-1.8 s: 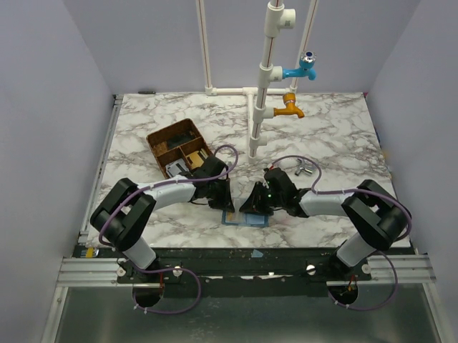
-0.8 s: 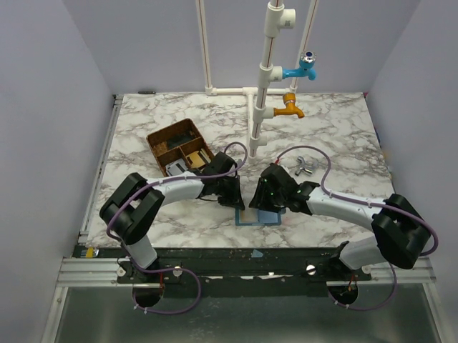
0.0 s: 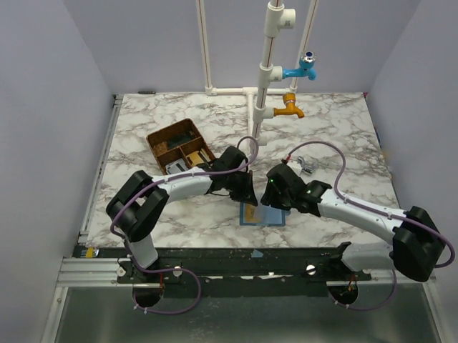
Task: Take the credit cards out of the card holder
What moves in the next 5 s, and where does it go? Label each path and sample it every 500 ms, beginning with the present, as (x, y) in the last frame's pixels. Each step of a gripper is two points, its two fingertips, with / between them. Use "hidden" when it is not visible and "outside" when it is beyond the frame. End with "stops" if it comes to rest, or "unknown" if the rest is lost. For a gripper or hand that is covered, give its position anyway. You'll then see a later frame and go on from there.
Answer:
robot's left gripper: (257, 204)/(257, 204) (271, 206)/(272, 206) (264, 207)/(276, 208) (266, 203)/(282, 204) (248, 202)/(255, 202) (241, 203)/(241, 203) (242, 206)/(242, 206) stops
robot's right gripper: (262, 200)/(272, 202) (269, 196)/(281, 200) (273, 198)/(285, 201) (278, 198)/(290, 201) (264, 194)/(275, 198) (253, 200)/(263, 203) (255, 205)/(263, 208) (255, 207)/(262, 210) (257, 209)/(261, 212) stops

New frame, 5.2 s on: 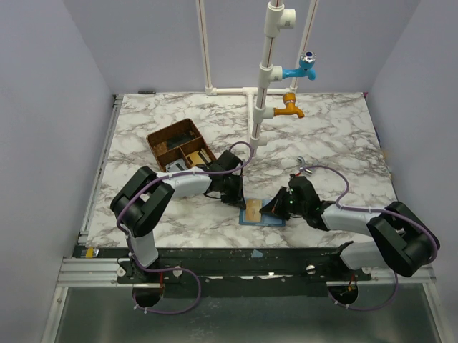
blue card holder: (263, 212) (263, 212) (263, 212) (263, 212) (263, 212) (263, 212) (261, 212) (253, 209) stops
gold credit card: (254, 211) (255, 211) (259, 211) (262, 211) (266, 211) (270, 211) (273, 210) (273, 207) (268, 201) (258, 191) (253, 184)
robot's left gripper: (245, 206)/(245, 206) (243, 206)/(243, 206) (243, 206)/(243, 206) (243, 206)/(243, 206) (243, 206)/(243, 206) (243, 206)/(243, 206) (243, 206)/(243, 206) (238, 198)/(249, 197) (242, 196)/(256, 194) (247, 192)/(257, 188) (252, 188)/(254, 186)
robot's right gripper: (261, 211)/(261, 211) (263, 210)/(263, 210) (267, 210)/(267, 210) (270, 210)/(270, 210) (274, 211)/(274, 211) (278, 212)/(278, 212) (280, 210)/(280, 210) (279, 204)/(279, 204) (274, 198)/(274, 198) (265, 188)/(265, 188) (261, 184)/(261, 184)

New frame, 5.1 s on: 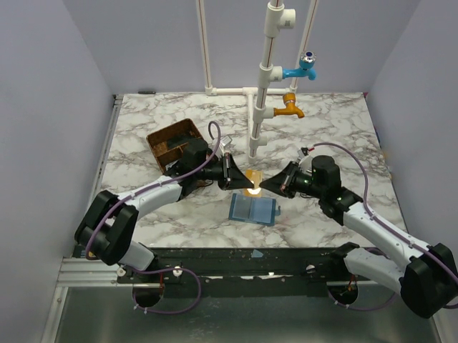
gold credit card: (253, 183) (250, 184) (213, 157) (204, 163) (201, 162) (200, 162) hidden hidden hidden (198, 161) (198, 161)
robot's left gripper: (253, 185)/(253, 185) (250, 186)/(250, 186) (213, 158)/(213, 158) (201, 155)/(202, 154) (192, 156)/(209, 146) (194, 156)/(213, 150) (215, 183)/(234, 182) (220, 203)/(235, 204) (226, 206)/(235, 206) (231, 208)/(235, 208) (237, 209)/(237, 209)
robot's right gripper: (261, 184)/(261, 184) (260, 177)/(272, 186) (268, 180)/(283, 189) (269, 182)/(285, 190) (269, 181)/(286, 189) (272, 185)/(290, 194) (273, 196)/(292, 205) (271, 206)/(289, 212) (280, 208)/(283, 209) (283, 198)/(283, 198) (279, 188)/(279, 188)

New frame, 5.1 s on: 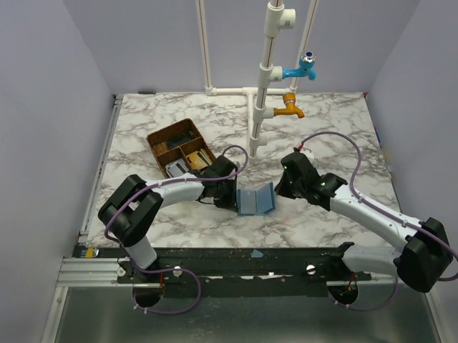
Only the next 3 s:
robot's left gripper: (238, 209)/(238, 209) (240, 210)/(240, 210) (231, 207)/(231, 207) (226, 203)/(227, 203) (227, 189)/(230, 189) (214, 177)/(236, 179) unknown
robot's right gripper: (277, 189)/(277, 189) (252, 190)/(252, 190) (243, 194)/(243, 194) (231, 191)/(248, 197) (237, 177)/(256, 183) (259, 173)/(278, 179) unknown

